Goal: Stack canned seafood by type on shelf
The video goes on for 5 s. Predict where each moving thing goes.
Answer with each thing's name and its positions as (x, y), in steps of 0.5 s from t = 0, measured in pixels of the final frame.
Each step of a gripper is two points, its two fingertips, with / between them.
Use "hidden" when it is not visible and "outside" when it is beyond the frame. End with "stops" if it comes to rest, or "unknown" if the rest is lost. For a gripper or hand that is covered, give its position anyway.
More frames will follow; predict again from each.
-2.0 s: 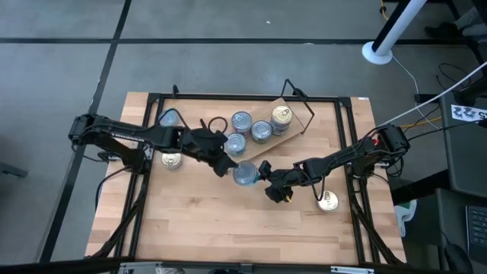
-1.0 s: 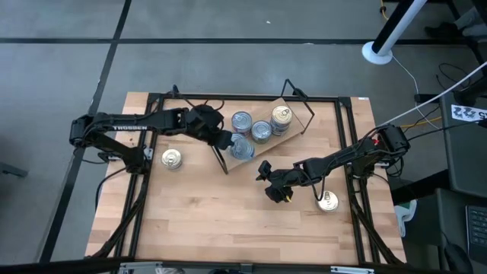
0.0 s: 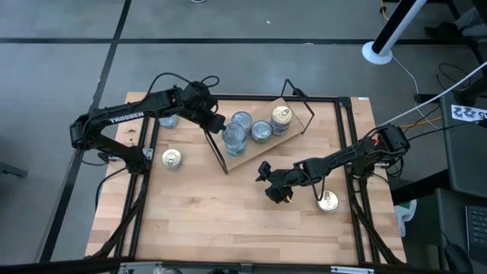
robot's left gripper: (225, 129)/(225, 129) (225, 125)/(225, 125) (227, 130)/(227, 130) (229, 132)/(229, 132) (229, 132)/(229, 132) (229, 132)/(230, 133) (226, 124)/(228, 126) (211, 122)/(213, 124) (181, 155)/(184, 157) (174, 167)/(176, 169) (173, 163)/(178, 170)

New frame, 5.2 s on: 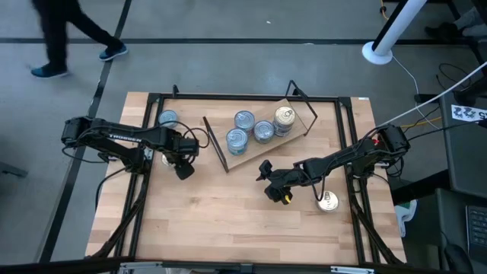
can with gold lid: (172, 160) hidden hidden hidden hidden (172, 160) (172, 160) hidden hidden hidden (218, 193)
robot's left gripper: (178, 161)/(183, 167) (179, 161)/(183, 168) (176, 159)/(180, 166) (176, 159)/(181, 166) (176, 160)/(180, 166) (177, 162)/(179, 165) (178, 164)/(178, 164) (182, 167)/(182, 167) (198, 179)/(198, 179) (211, 193)/(211, 193) (214, 199)/(214, 199)
robot's right gripper: (264, 191)/(256, 180) (264, 191)/(256, 180) (264, 191)/(256, 180) (264, 191)/(256, 180) (264, 191)/(256, 180) (264, 191)/(256, 180) (264, 191)/(256, 180) (264, 191)/(256, 180) (263, 191)/(256, 180) (253, 191)/(246, 179) (252, 191)/(246, 179)

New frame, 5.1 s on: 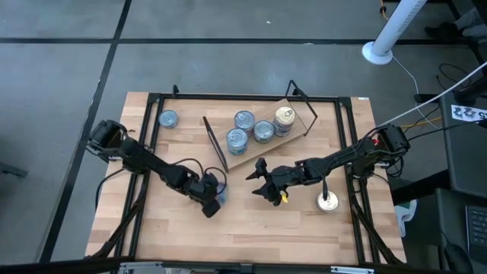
can with gold lid: (218, 193) (217, 205) (216, 207) (221, 202) (222, 200) (220, 202) (219, 204) (220, 202) (216, 205) (216, 206) hidden
robot's left gripper: (212, 201)/(212, 201) (211, 202)/(211, 202) (209, 194)/(209, 194) (206, 198)/(208, 201) (213, 201)/(220, 211) (214, 198)/(220, 209) (209, 197)/(217, 207) (216, 199)/(224, 209) (207, 199)/(216, 210) stops

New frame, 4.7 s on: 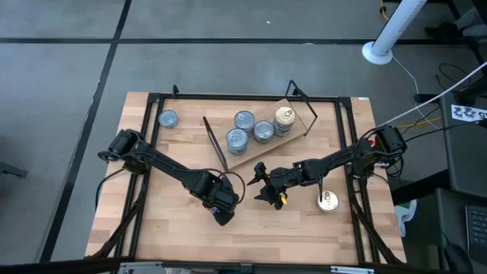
can with gold lid: (216, 206) hidden hidden hidden (253, 190) (255, 191) (255, 191) (256, 190) (259, 187) (269, 168) (282, 141)
robot's left gripper: (211, 201)/(220, 212) (211, 198)/(219, 210) (219, 200)/(223, 208) (234, 196)/(237, 205) (243, 191)/(246, 201) (248, 191)/(251, 201) (248, 193)/(250, 203) (249, 191)/(251, 202) (249, 188)/(252, 201) (245, 182)/(246, 197) (243, 175)/(244, 191)
robot's right gripper: (254, 198)/(247, 185) (254, 197)/(247, 184) (256, 194)/(252, 179) (258, 195)/(254, 180) (257, 198)/(252, 184) (256, 198)/(251, 183) (256, 196)/(253, 188) (257, 198)/(254, 189) (259, 198)/(255, 189) (275, 172)/(273, 163) (288, 145)/(286, 137)

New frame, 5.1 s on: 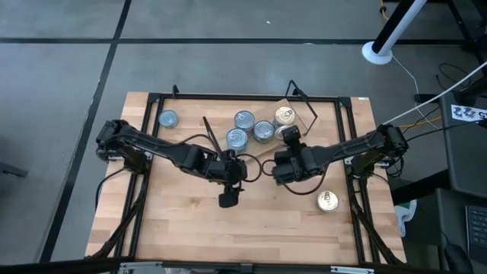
can with gold lid: (285, 135) (291, 123) (286, 115) stops
robot's left gripper: (242, 174)/(243, 190) (240, 158)/(241, 174) (240, 155)/(241, 171) (240, 154)/(241, 171) (240, 155)/(241, 171) (240, 155)/(241, 171) (240, 155)/(241, 171) (240, 155)/(241, 171) (240, 155)/(241, 171) (239, 155)/(240, 171) (231, 145)/(233, 161)
robot's right gripper: (290, 141)/(288, 133) (296, 128)/(293, 121) (296, 118)/(296, 110) (289, 115)/(289, 106) (288, 116)/(287, 107) (288, 120)/(287, 106) (291, 119)/(286, 106) (290, 122)/(285, 109) (293, 123)/(288, 109) (294, 122)/(289, 108) (303, 120)/(299, 105)

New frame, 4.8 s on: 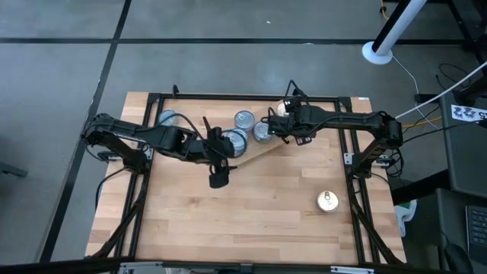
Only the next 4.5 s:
blue can with silver lid: (168, 119) hidden hidden hidden hidden hidden hidden hidden hidden (172, 132)
robot's left gripper: (234, 152)/(236, 168) (209, 128)/(214, 143) (180, 120)/(186, 132) (175, 121)/(181, 129) (172, 117)/(179, 124) (172, 118)/(179, 124) (173, 122)/(180, 128) (174, 124)/(177, 126) (175, 127)/(175, 127) (176, 135)/(176, 135)
robot's right gripper: (298, 123)/(293, 109) (305, 124)/(305, 109) (302, 144)/(304, 129) (291, 171)/(291, 156) (280, 174)/(279, 159) (276, 173)/(275, 158) stops

